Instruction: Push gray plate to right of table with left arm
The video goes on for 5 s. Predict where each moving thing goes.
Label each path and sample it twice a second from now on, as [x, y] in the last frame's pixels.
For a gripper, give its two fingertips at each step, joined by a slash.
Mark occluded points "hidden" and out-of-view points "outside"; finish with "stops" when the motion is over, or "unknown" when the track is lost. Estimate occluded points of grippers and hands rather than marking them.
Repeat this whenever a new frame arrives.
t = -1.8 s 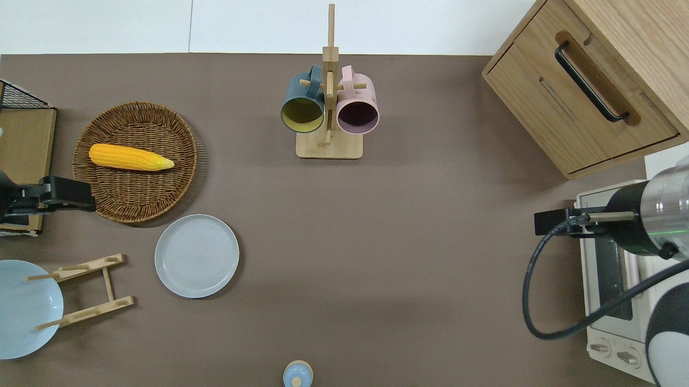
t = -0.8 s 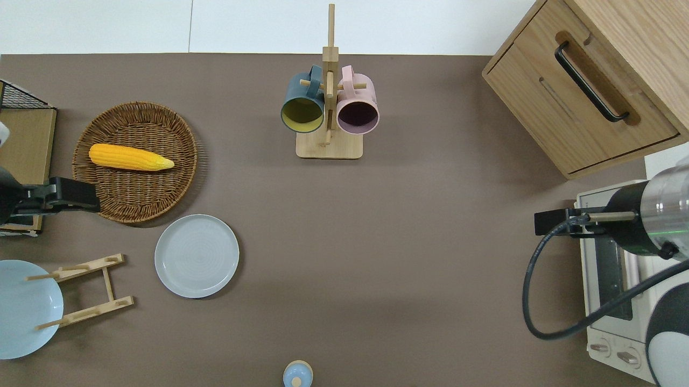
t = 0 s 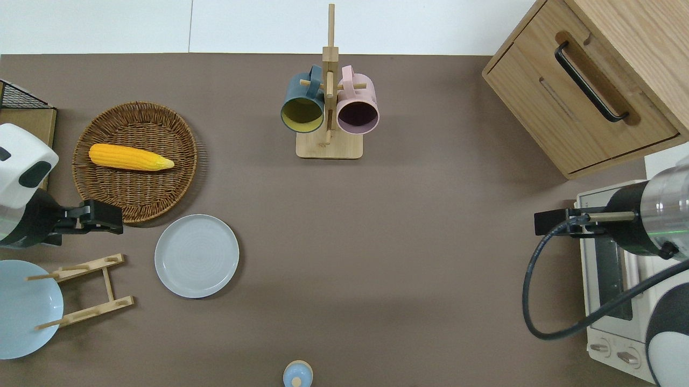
gray plate: [197, 256] [197, 256] [197, 256] [197, 256] [197, 256] [198, 258] [200, 259] [230, 259] [250, 259] [297, 264] [322, 265]
robot's left gripper: [120, 228]/[62, 239] [144, 236]/[93, 247] [155, 247]/[109, 259] [166, 262]/[128, 277] [173, 272]/[141, 285] [170, 278]/[157, 284] [169, 277]/[168, 278] [197, 276]/[196, 276] [237, 277]/[236, 277] [267, 280]/[266, 281] [299, 285]/[298, 285]

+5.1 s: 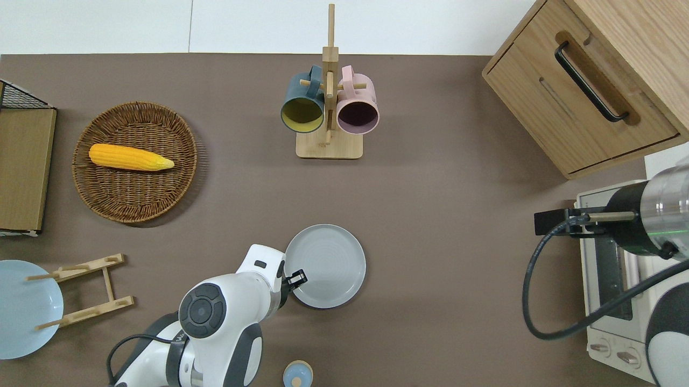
gray plate: [325, 266] [346, 266] [366, 266] [383, 266] [391, 263] [396, 261] stops
robot's left gripper: [303, 285]/[302, 286] [337, 288]/[336, 289] [353, 286]/[352, 287] [366, 284]/[365, 285] [375, 275]/[360, 286] [367, 260]/[338, 284] [304, 244]/[269, 268] [211, 228]/[170, 248] [151, 210]/[102, 230] [105, 193]/[50, 214] [96, 194]/[39, 215]

